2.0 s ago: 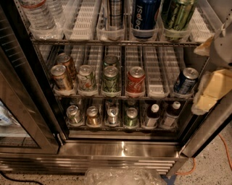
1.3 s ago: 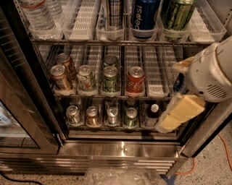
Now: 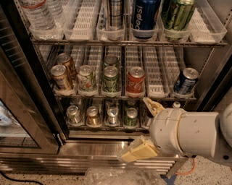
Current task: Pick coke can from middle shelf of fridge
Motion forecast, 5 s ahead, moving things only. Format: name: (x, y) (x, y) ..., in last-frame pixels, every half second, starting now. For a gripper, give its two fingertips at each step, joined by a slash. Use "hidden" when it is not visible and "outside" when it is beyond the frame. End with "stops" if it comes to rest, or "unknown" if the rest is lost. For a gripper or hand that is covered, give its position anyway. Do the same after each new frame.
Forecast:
robot gripper: (119, 158)/(145, 99) (121, 160)/(147, 102) (122, 162)/(149, 106) (118, 168)/(151, 121) (112, 164)/(151, 127) (114, 158)/(158, 119) (118, 158)/(165, 116) (121, 155)/(169, 114) (120, 144)/(170, 109) (122, 141)/(172, 107) (123, 139)/(174, 105)

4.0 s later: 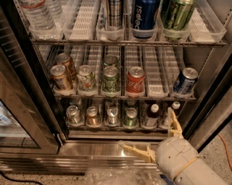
robot gripper: (120, 144)/(170, 109) (122, 141)/(172, 107) (123, 139)/(174, 105) (125, 138)/(176, 106) (131, 136)/(183, 109) (136, 134)/(190, 112) (142, 137)/(196, 116) (144, 140)/(200, 119) (140, 142)/(195, 119) (130, 148)/(184, 123) (126, 152)/(180, 125)

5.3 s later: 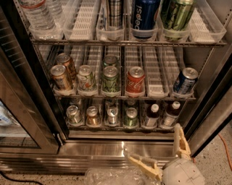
robot gripper: (126, 153)/(178, 125) (130, 147)/(184, 121) (130, 141)/(181, 114) (128, 136)/(174, 110) (131, 130)/(169, 110) (139, 123)/(161, 112) (137, 125)/(163, 111) (140, 121)/(158, 112) (138, 121)/(159, 110) (136, 119)/(159, 107) (133, 117)/(158, 103)

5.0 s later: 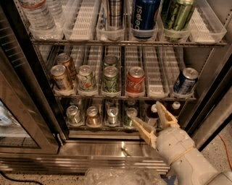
robot gripper: (133, 117)/(158, 103) (129, 110)/(154, 97) (130, 109)/(152, 98) (128, 106)/(150, 95) (126, 104)/(148, 92) (124, 98)/(147, 87) (122, 93)/(145, 82) (121, 88)/(144, 79) (121, 86)/(144, 77) (123, 83)/(144, 75) (123, 81)/(144, 74)

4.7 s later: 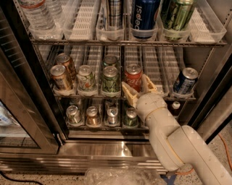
red coke can: (133, 78) (133, 77) (134, 78) (135, 80) (136, 81) (136, 80) (138, 79) (141, 76) (145, 75) (138, 81) (117, 91)
robot gripper: (123, 83)/(144, 75) (124, 80)/(144, 73) (123, 80)/(145, 73) (121, 82)/(147, 74) (122, 81)/(147, 75) (124, 80)/(146, 74) (125, 79)/(147, 73) (128, 77)/(152, 70) (132, 78)/(156, 68) (125, 88)/(148, 73) (105, 98)/(126, 82)

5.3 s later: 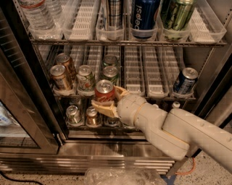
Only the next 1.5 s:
red coke can: (105, 94) (105, 95) (108, 102) (112, 109)
robot gripper: (92, 102)/(115, 87) (92, 102)/(114, 87) (96, 111)/(118, 94) (99, 120)/(123, 100)

